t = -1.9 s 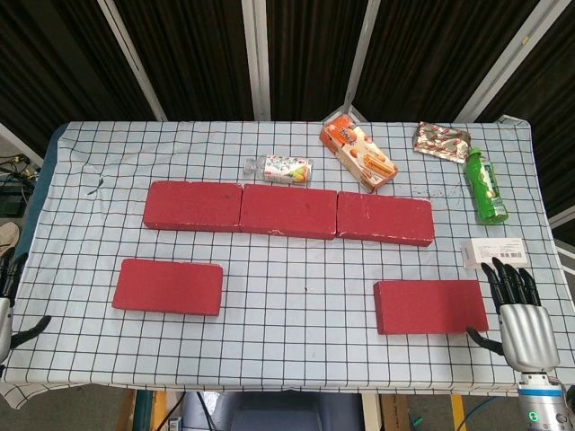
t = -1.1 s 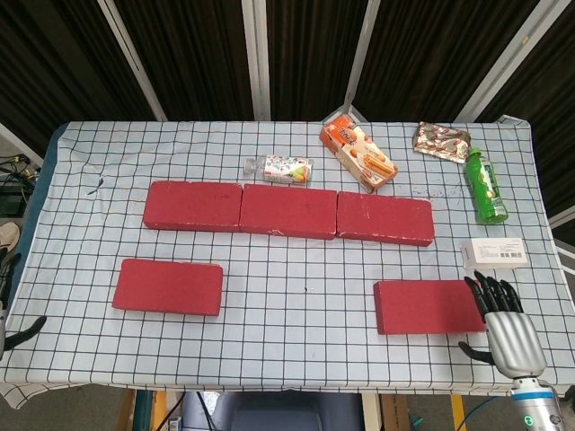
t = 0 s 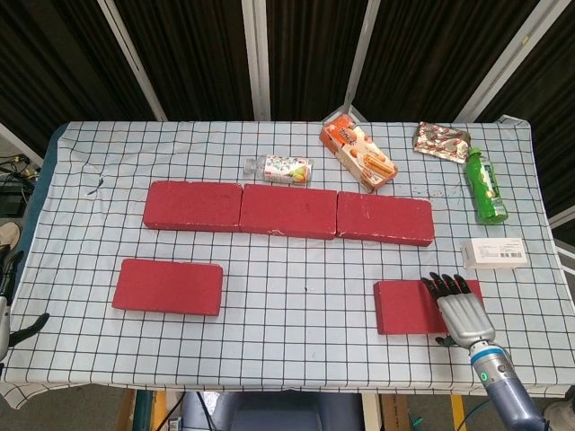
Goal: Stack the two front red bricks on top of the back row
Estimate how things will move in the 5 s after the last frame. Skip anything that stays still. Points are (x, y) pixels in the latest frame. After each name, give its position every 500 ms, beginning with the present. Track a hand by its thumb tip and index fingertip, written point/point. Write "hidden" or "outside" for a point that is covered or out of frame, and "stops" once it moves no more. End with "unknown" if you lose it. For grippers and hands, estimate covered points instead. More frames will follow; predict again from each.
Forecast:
red brick: (430, 307) (429, 304) (427, 301) (426, 299) (424, 298) (424, 286) (425, 239) (377, 211) (347, 203) (342, 204) (339, 205)
left robot hand: (48, 315)/(22, 252) (48, 315)/(23, 252) (48, 315)/(23, 253) (50, 316)/(27, 254) (51, 317)/(29, 254) (49, 314)/(26, 251) (48, 306)/(22, 244) (44, 301)/(17, 240) stops
right robot hand: (438, 339)/(423, 279) (429, 339)/(408, 279) (426, 331)/(406, 272) (427, 328)/(407, 269) (426, 327)/(405, 269) (425, 315)/(404, 257) (418, 268)/(404, 208) (370, 233)/(362, 180) (341, 222)/(334, 171) (336, 222)/(329, 172) (334, 223)/(326, 173)

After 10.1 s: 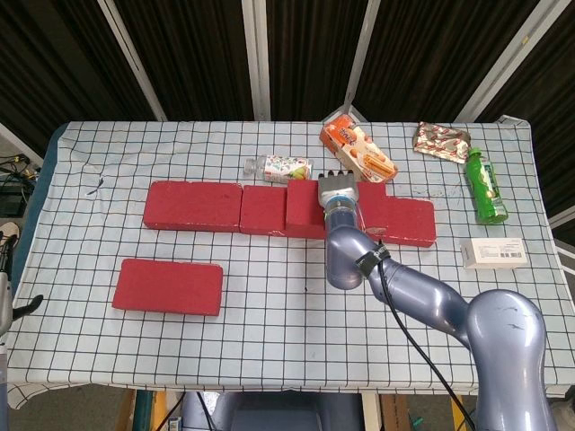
left robot hand: (41, 296)/(15, 235) (46, 295)/(20, 234) (71, 303)/(47, 241) (96, 314)/(89, 250) (120, 311)/(129, 249) (143, 305)/(161, 246) (151, 310)/(171, 253) (153, 312)/(173, 256) (156, 309)/(176, 254) stops
right robot hand: (327, 224)/(321, 175) (341, 208)/(337, 145) (445, 258)/(459, 189) (481, 317)/(503, 248) (487, 343)/(512, 276) (488, 345)/(513, 278) (487, 345)/(512, 278) (487, 344)/(513, 278) (490, 343)/(516, 278) (491, 343)/(519, 278) (492, 344)/(521, 279)

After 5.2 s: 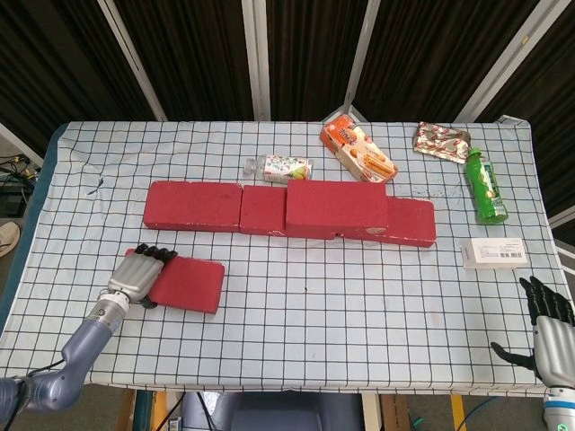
red brick: (171, 281) (171, 242) (184, 189) (199, 180) (214, 191) (225, 196) (231, 197) (236, 198) stops
left robot hand: (156, 304)/(176, 253) (155, 267)/(173, 211) (166, 214)/(183, 159) (181, 202)/(199, 150) (197, 210)/(216, 161) (209, 214)/(228, 166) (215, 216)/(235, 168) (220, 218)/(240, 169) (224, 218)/(243, 170) stops
right robot hand: (492, 344)/(521, 279) (493, 343)/(523, 279) (498, 338)/(530, 277) (502, 331)/(535, 269) (504, 326)/(538, 264) (507, 326)/(542, 265) (509, 327)/(545, 265) (511, 328)/(547, 266) stops

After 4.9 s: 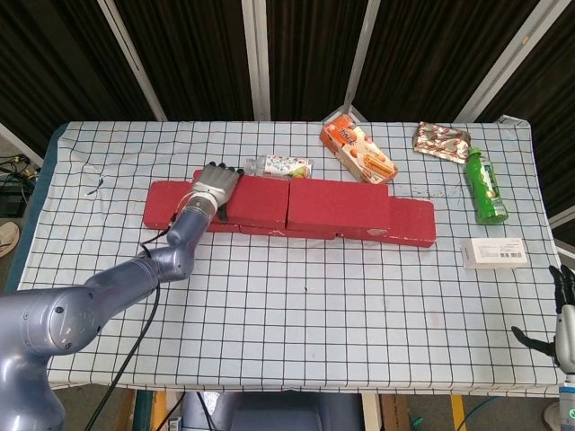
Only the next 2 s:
left robot hand: (226, 220)/(243, 171) (225, 220)/(243, 170) (223, 219)/(241, 168) (199, 216)/(217, 156) (68, 271)/(57, 203)
right robot hand: (513, 328)/(551, 267) (514, 328)/(551, 267) (514, 330)/(552, 268) (504, 329)/(535, 266) (483, 331)/(500, 267)

